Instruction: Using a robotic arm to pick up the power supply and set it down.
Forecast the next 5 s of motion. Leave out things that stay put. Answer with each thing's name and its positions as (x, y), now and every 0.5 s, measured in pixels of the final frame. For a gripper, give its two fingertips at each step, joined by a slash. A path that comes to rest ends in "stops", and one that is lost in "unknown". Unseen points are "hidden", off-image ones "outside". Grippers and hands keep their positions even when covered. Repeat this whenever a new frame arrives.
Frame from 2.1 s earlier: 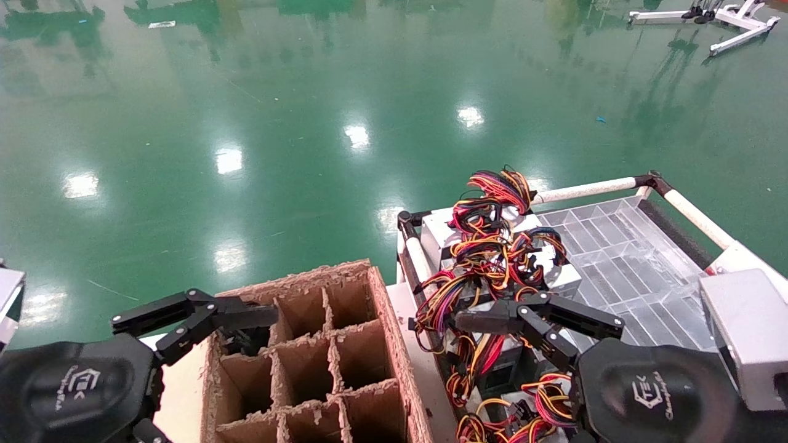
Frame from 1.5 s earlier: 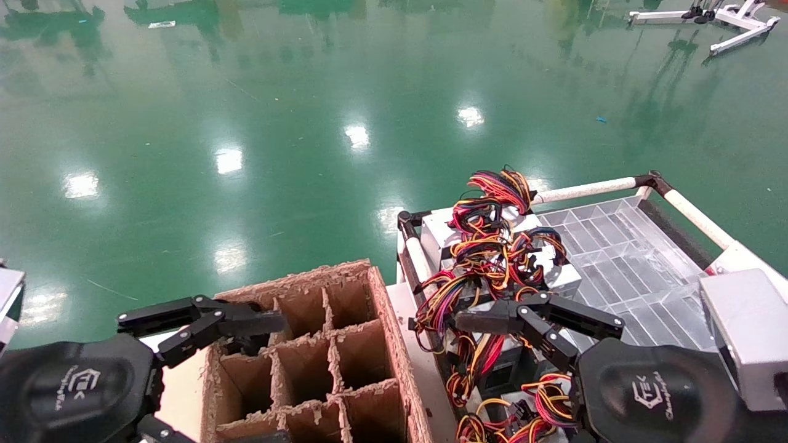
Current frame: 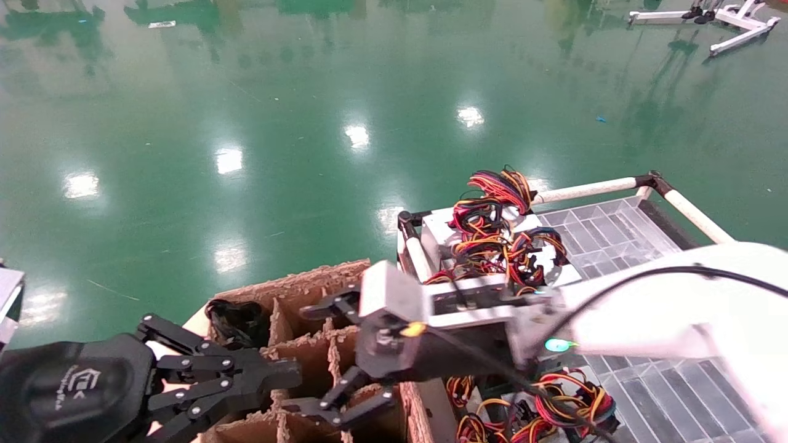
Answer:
silver power supply with black cables: (249, 342) (249, 342) (249, 342) (249, 342) (249, 341) (249, 339) (257, 326) (298, 268) (339, 211) (394, 176) (502, 198)
robot's left gripper: (301, 371)/(301, 364) (301, 371)/(301, 364) (301, 374)/(301, 362) (298, 393)/(297, 345) (286, 428)/(286, 322) outside/(278, 313) stops
robot's right gripper: (304, 395)/(318, 325) (270, 372)/(286, 312) (231, 380)/(251, 318) (224, 375)/(244, 321) (226, 369)/(240, 337) (228, 360)/(234, 350) (224, 325)/(229, 319) (222, 241)/(227, 236) (261, 113)/(266, 110) (386, 63)/(390, 58) (527, 71)/(530, 66)

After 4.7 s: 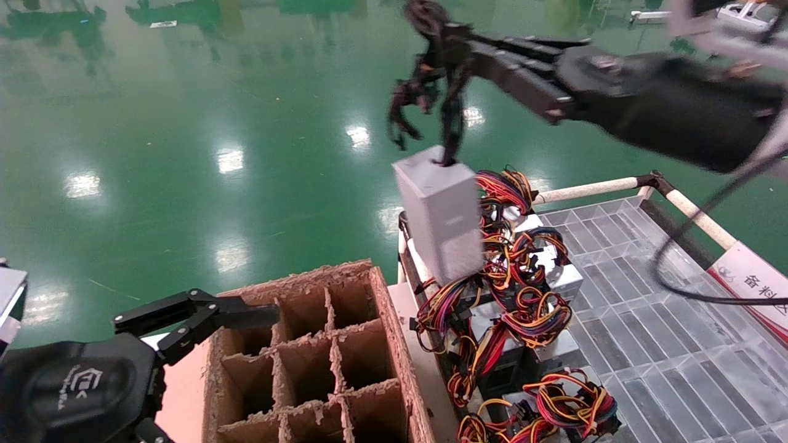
silver power supply with black cables: (438, 197) (544, 199) (601, 235) (642, 269) (625, 294) (615, 298) (606, 302) (599, 305) (599, 304) (575, 317) (571, 320)
robot's right gripper: (444, 63)/(447, 58) (580, 77)/(583, 71) (685, 105)/(688, 99) (701, 169)/(704, 164) (674, 216)/(677, 213) (645, 221)/(648, 218) (623, 235)/(626, 232) (632, 255)/(635, 252) (658, 241)/(661, 238) (621, 256)/(624, 253) (582, 276)/(585, 273)

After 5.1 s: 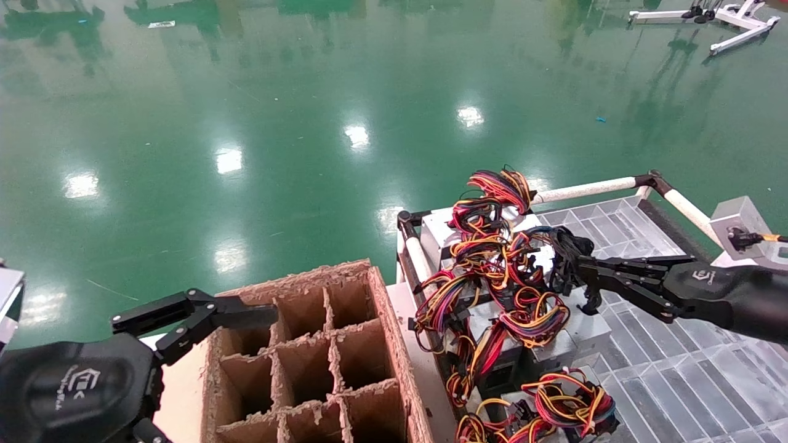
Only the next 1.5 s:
robot's right gripper: (580, 278)/(582, 274) (580, 268)/(586, 260) (569, 251)/(581, 227) (520, 296)/(531, 254)

